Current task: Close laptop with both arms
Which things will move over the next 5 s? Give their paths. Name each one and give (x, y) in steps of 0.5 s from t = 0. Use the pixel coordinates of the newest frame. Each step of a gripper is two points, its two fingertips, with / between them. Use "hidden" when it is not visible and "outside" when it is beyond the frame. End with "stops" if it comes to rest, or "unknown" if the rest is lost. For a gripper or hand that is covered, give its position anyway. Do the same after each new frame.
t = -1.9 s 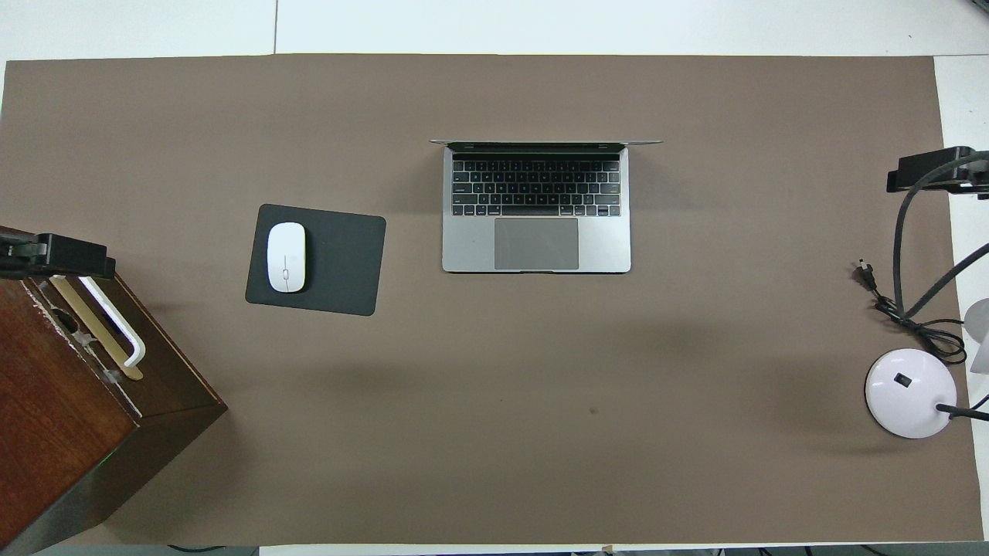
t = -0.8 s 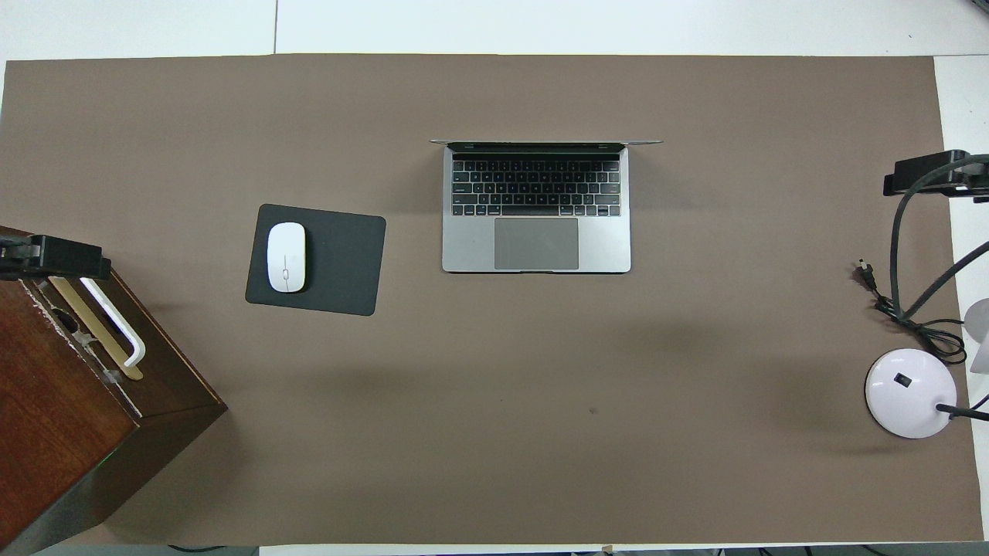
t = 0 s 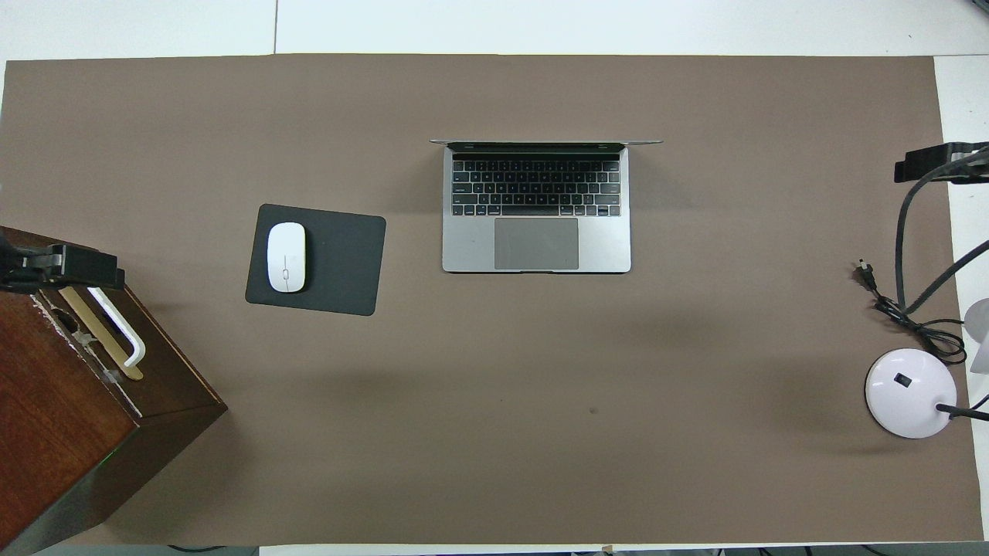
robot's left gripper: (115, 277)/(30, 282) (95, 269)/(77, 270) (91, 249)/(91, 249) (116, 226)/(115, 226) (230, 231)/(230, 231) (331, 249)/(331, 249) (394, 245)/(393, 244) (448, 249)/(448, 249) (469, 264)/(468, 264) (468, 262)/(468, 262) (458, 247)/(457, 247)
robot's right gripper: (970, 173)/(900, 172) (905, 129)/(904, 129) (830, 107)/(829, 107) (752, 123)/(752, 123) (732, 131)/(731, 131) (746, 113)/(745, 113) (736, 71)/(735, 71) (646, 71)/(646, 72) (598, 75)/(597, 75) (590, 54)/(590, 54) (585, 58)/(585, 58)

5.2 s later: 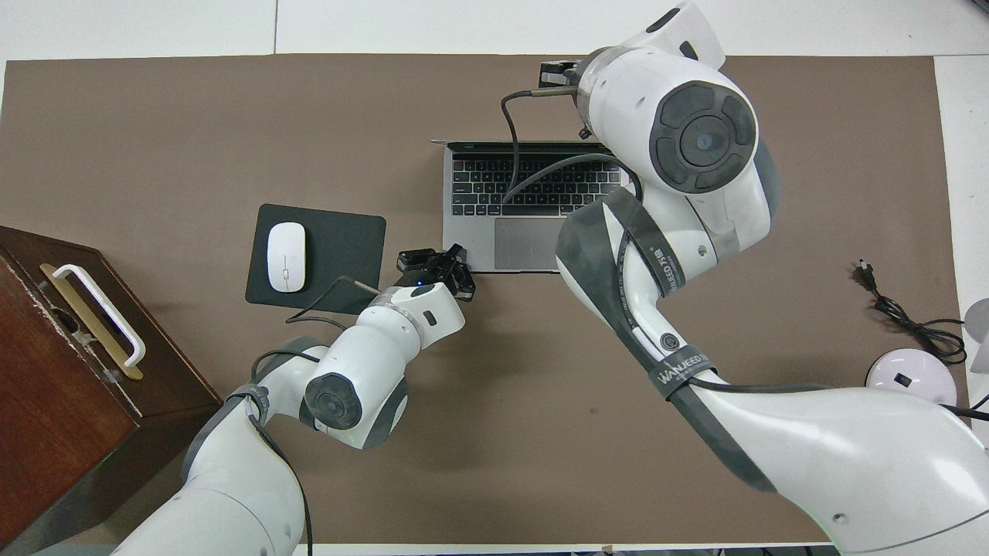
robot's right gripper: (579, 67)/(579, 67) (575, 74)/(575, 74) (567, 97)/(567, 97) (551, 128)/(551, 127) (547, 151)/(546, 151) (543, 172)/(542, 172) (543, 193)/(542, 193) (539, 206)/(539, 206) (539, 213)/(538, 212) stops

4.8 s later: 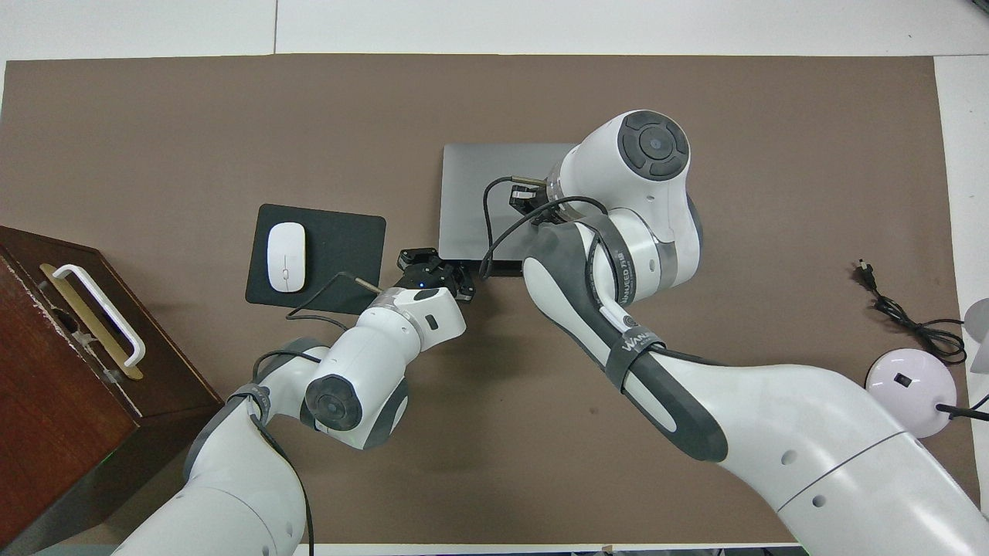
robot's left gripper: (458, 246)/(458, 246) (458, 246)/(458, 246) (458, 246)/(458, 246) (458, 246)/(458, 246) (444, 243)/(443, 243) (404, 246)/(404, 246) (341, 260)/(337, 259) (217, 251)/(156, 243) (161, 248)/(84, 244) (82, 249)/outside (94, 263)/(8, 262)
robot's right gripper: (535, 216)/(535, 216) (534, 216)/(534, 215) (538, 220)/(537, 220) (572, 195)/(571, 195) (677, 166)/(669, 167) (875, 156)/(804, 173) outside/(936, 180) outside/(921, 199) (986, 214)/(896, 212) (975, 226)/(888, 223) (971, 228)/(884, 225)

